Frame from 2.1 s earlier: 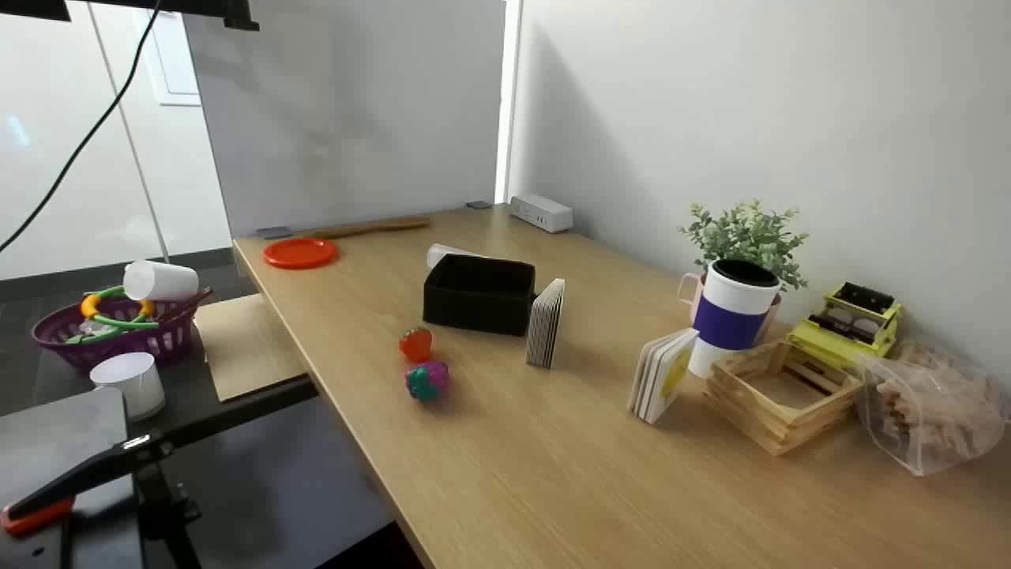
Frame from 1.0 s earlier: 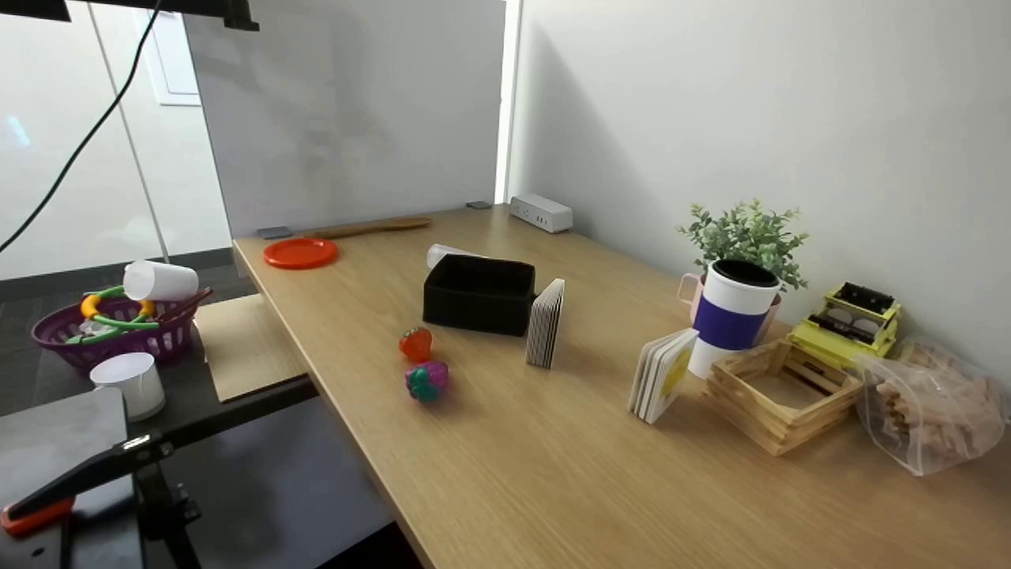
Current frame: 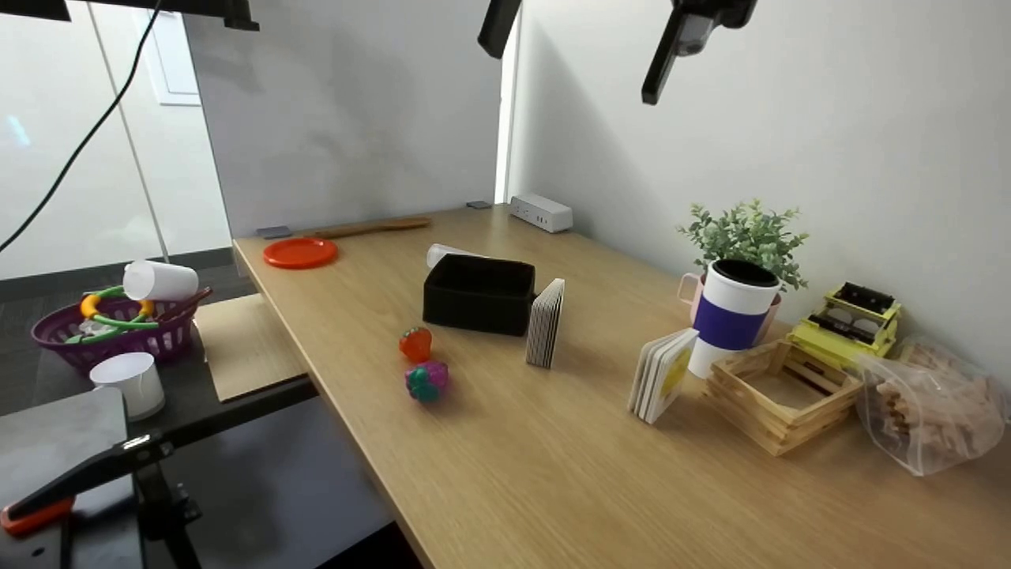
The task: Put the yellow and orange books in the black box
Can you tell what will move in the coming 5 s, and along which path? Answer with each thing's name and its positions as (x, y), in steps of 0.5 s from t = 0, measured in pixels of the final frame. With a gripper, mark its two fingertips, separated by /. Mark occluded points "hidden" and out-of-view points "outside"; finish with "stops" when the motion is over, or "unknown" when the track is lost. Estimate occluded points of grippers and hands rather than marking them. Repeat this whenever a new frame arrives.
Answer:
gripper: (649, 100)/(500, 56) (649, 96)/(500, 54) (646, 143)/(518, 99) (651, 249)/(547, 194) (629, 294)/(540, 237) (631, 292)/(542, 236) (680, 291)/(593, 241) (747, 351)/(647, 302) (751, 367)/(651, 315) (756, 355)/(658, 308) (723, 352)/(639, 310)

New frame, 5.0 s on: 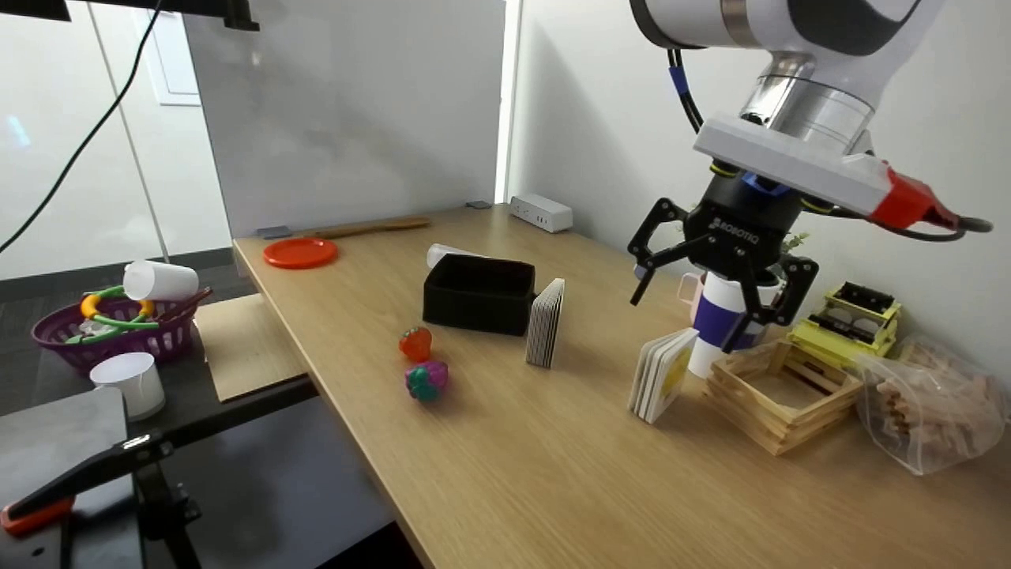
yellow board book: (662, 375) (662, 375) (662, 375) (662, 375) (662, 375) (670, 378) (672, 377) (666, 360) (642, 315) (631, 298) (642, 269)
gripper: (723, 352)/(639, 310) (703, 356)/(630, 318) (714, 359)/(642, 326) (714, 377)/(645, 343) (708, 390)/(649, 361) (689, 385)/(667, 374) (680, 381)/(670, 376) (679, 366)/(669, 360) (656, 320)/(646, 315) (638, 300)/(629, 294) (672, 281)/(662, 276)

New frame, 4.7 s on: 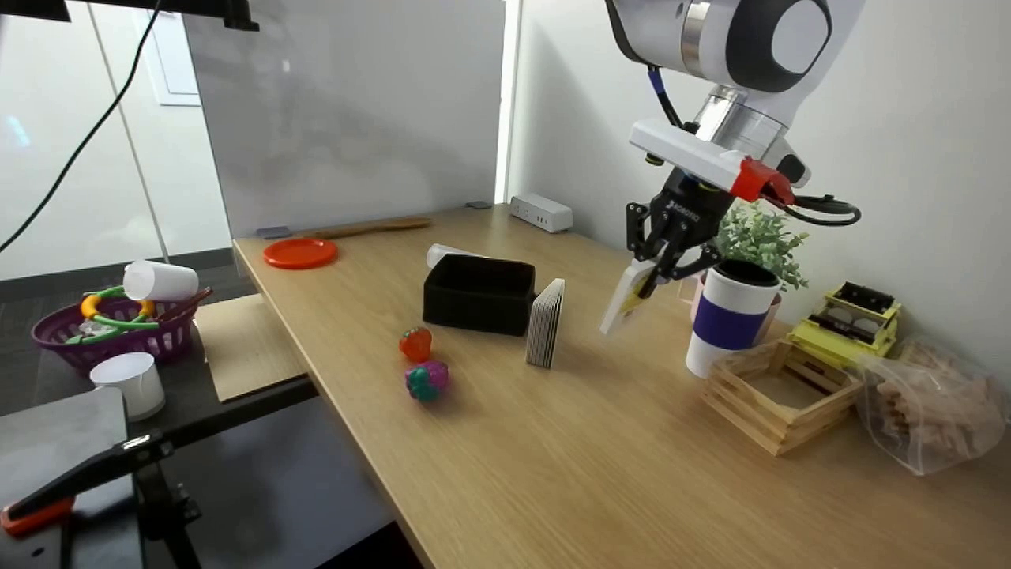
yellow board book: (629, 296) (648, 256) (611, 225) (563, 207) (535, 230) (521, 228) (523, 220) (519, 227) (511, 238) (517, 247) (529, 266)
gripper: (642, 299)/(634, 294) (670, 263)/(661, 258) (622, 217)/(612, 212) (563, 222)/(553, 217) (539, 241)/(529, 237) (525, 241)/(515, 237) (524, 225)/(515, 223) (535, 228)/(527, 226) (514, 238)/(507, 234) (519, 247)/(511, 244) (535, 270)/(528, 267)

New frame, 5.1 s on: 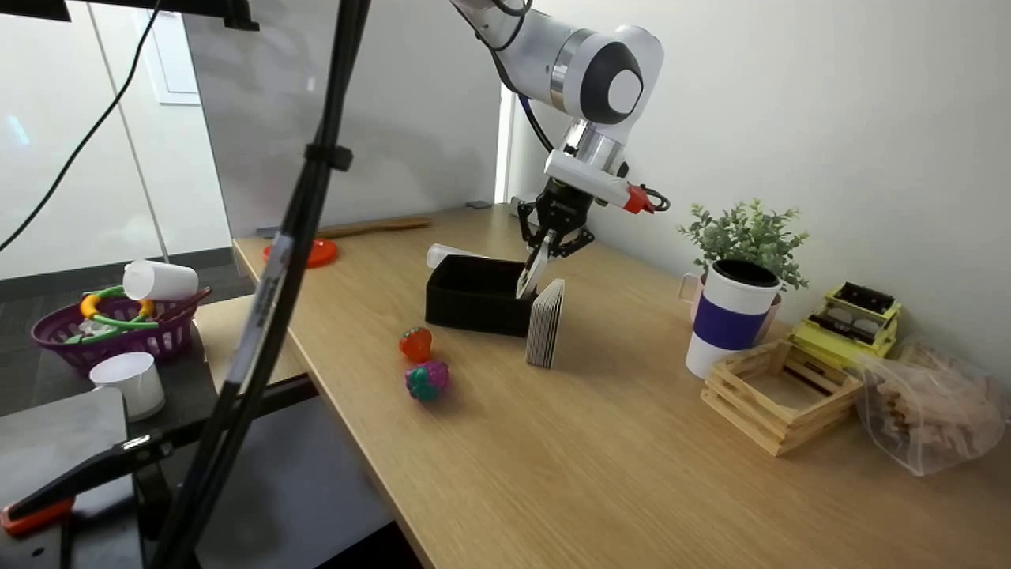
gripper: (536, 274)/(529, 271) (538, 277)/(531, 274) (545, 280)/(527, 273) (561, 277)/(518, 261) (569, 273)/(522, 256) (590, 254)/(540, 239) (610, 239)/(557, 226) (612, 270)/(554, 247) (600, 290)/(539, 259) (587, 295)/(527, 260) (590, 297)/(531, 264)

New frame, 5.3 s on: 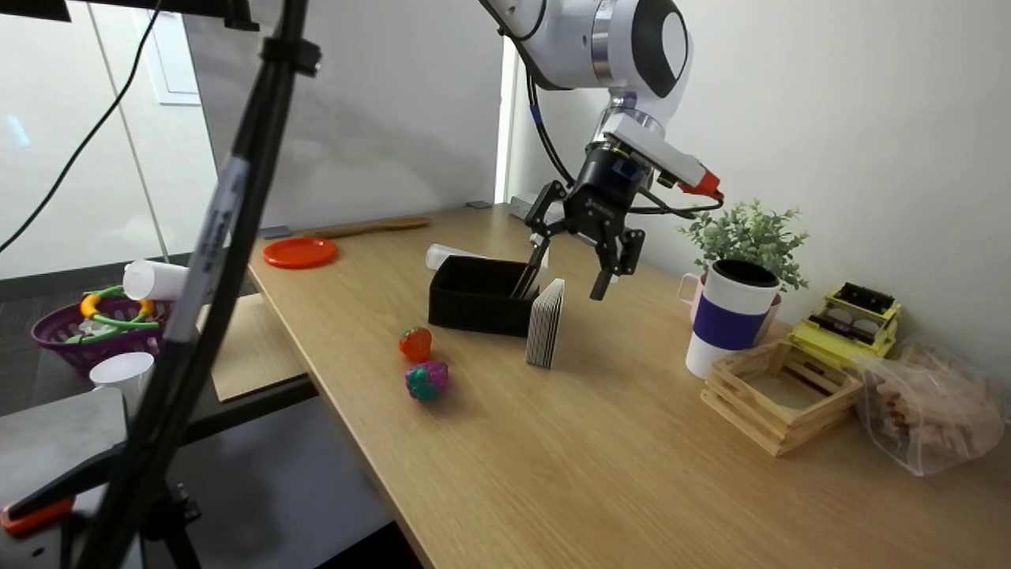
gripper: (593, 300)/(536, 272) (604, 293)/(550, 277) (612, 290)/(561, 283) (618, 282)/(567, 278) (622, 279)/(571, 275) (609, 280)/(557, 271) (601, 274)/(548, 264) (593, 273)/(539, 261) (580, 275)/(525, 260) (558, 292)/(504, 272) (551, 296)/(497, 275)

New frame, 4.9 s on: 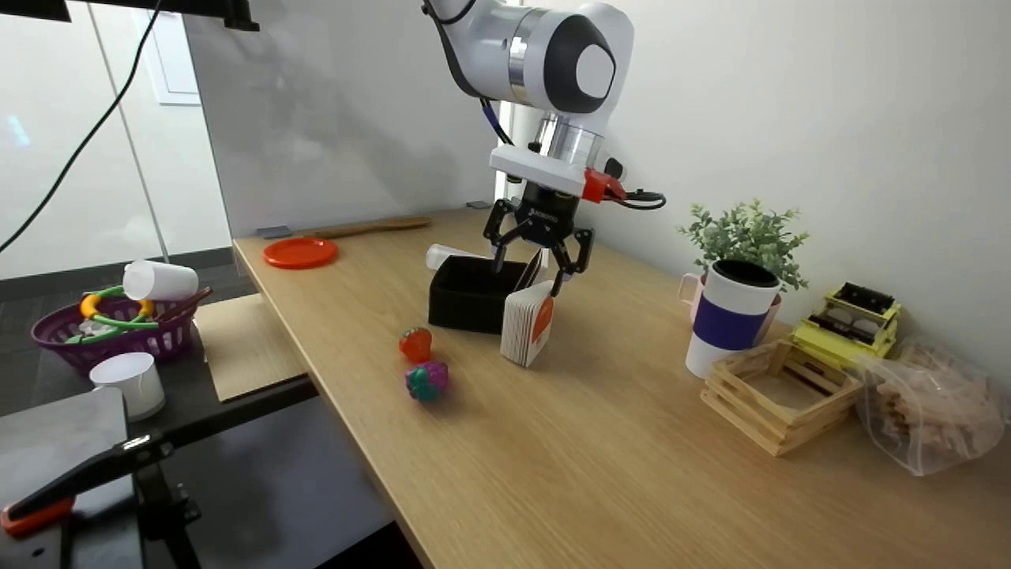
orange board book: (529, 322) (529, 322) (529, 322) (529, 322) (529, 322) (529, 322) (529, 322) (532, 322) (531, 321) (535, 313) (543, 299)
gripper: (552, 295)/(498, 274) (555, 302)/(499, 279) (562, 304)/(505, 281) (564, 299)/(507, 277) (567, 297)/(510, 275) (565, 310)/(510, 288) (563, 316)/(516, 297) (547, 314)/(529, 307) (542, 313)/(534, 309) (546, 310)/(539, 306) (558, 290)/(551, 287)

